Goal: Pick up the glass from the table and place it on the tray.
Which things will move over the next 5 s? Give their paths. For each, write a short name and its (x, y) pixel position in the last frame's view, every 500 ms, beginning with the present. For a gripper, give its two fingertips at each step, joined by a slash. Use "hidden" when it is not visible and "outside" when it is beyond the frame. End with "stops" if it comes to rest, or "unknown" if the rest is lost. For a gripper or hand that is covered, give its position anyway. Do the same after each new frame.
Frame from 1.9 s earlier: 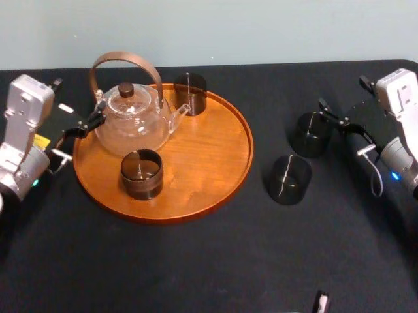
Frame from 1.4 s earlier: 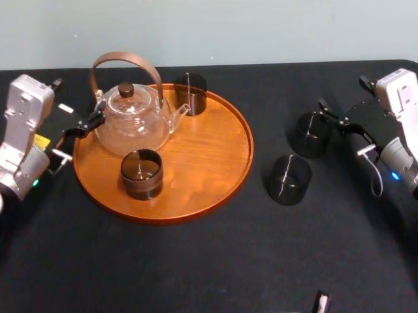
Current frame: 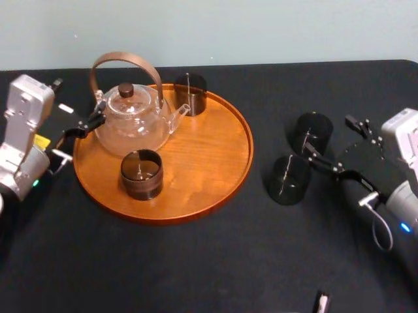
robot's right gripper: (310, 146)/(347, 122) (306, 165)/(344, 140) (298, 177)/(335, 152) (295, 186)/(331, 163) (290, 193)/(324, 171) (289, 196)/(322, 175) (287, 194)/(319, 173) (282, 190)/(314, 170) (279, 191)/(310, 171) (276, 189)/(306, 170) (273, 186)/(303, 167)

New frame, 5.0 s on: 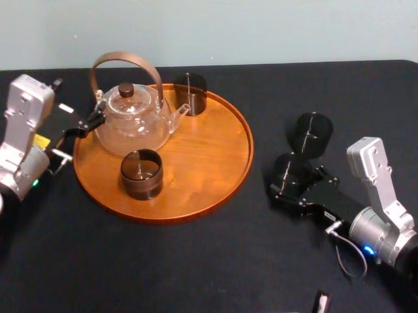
smoky glass cup: (290, 177) (289, 176) (288, 175) (287, 173) (287, 173) (284, 167) (258, 159) (232, 151) (218, 154) (207, 159) (198, 163)
robot's right gripper: (273, 186)/(303, 167) (270, 184)/(300, 165) (268, 182)/(297, 164) (270, 182)/(296, 165) (270, 181)/(297, 165) (265, 177)/(292, 158) (241, 165)/(267, 143) (213, 162)/(238, 139) (191, 168)/(215, 145) (181, 174)/(204, 150) (183, 176)/(206, 153)

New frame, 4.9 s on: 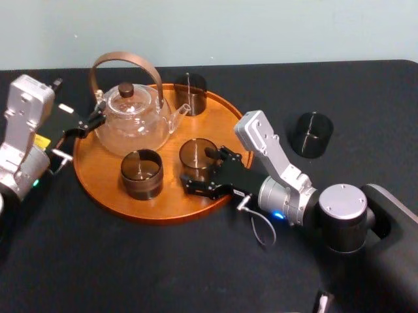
robot's right gripper: (183, 176)/(206, 153) (182, 178)/(205, 155) (181, 179)/(204, 156) (182, 180)/(207, 155) (188, 180)/(214, 154) (200, 185)/(227, 158) (238, 179)/(269, 156) (284, 173)/(318, 155) (310, 161)/(344, 148) (311, 146)/(345, 133) (300, 139)/(332, 126)

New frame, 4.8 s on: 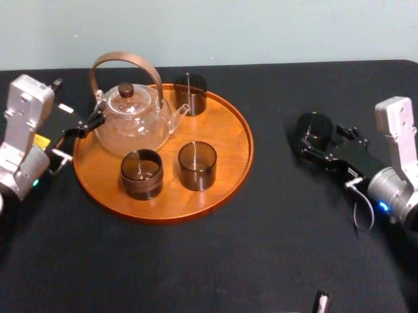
smoky glass cup: (312, 135) (312, 134) (310, 132) (310, 132) (310, 132) (308, 130) (303, 125) (282, 121) (258, 117) (241, 113) (227, 113)
robot's right gripper: (304, 141)/(337, 128) (295, 136)/(327, 123) (290, 134)/(321, 121) (292, 133)/(320, 121) (293, 133)/(321, 121) (292, 133)/(321, 121) (285, 128)/(313, 114) (263, 126)/(290, 110) (239, 122)/(264, 104) (223, 116)/(247, 98) (209, 119)/(233, 100)

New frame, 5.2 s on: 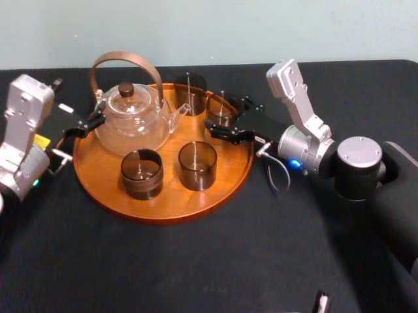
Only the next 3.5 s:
smoky glass cup: (223, 114) (221, 117) (220, 119) (218, 121) (217, 123) stops
robot's right gripper: (207, 120)/(230, 101) (203, 125)/(225, 106) (202, 127)/(225, 108) (202, 128)/(227, 107) (204, 132)/(229, 112) (208, 142)/(233, 122) (237, 139)/(265, 119) (303, 121)/(338, 107)

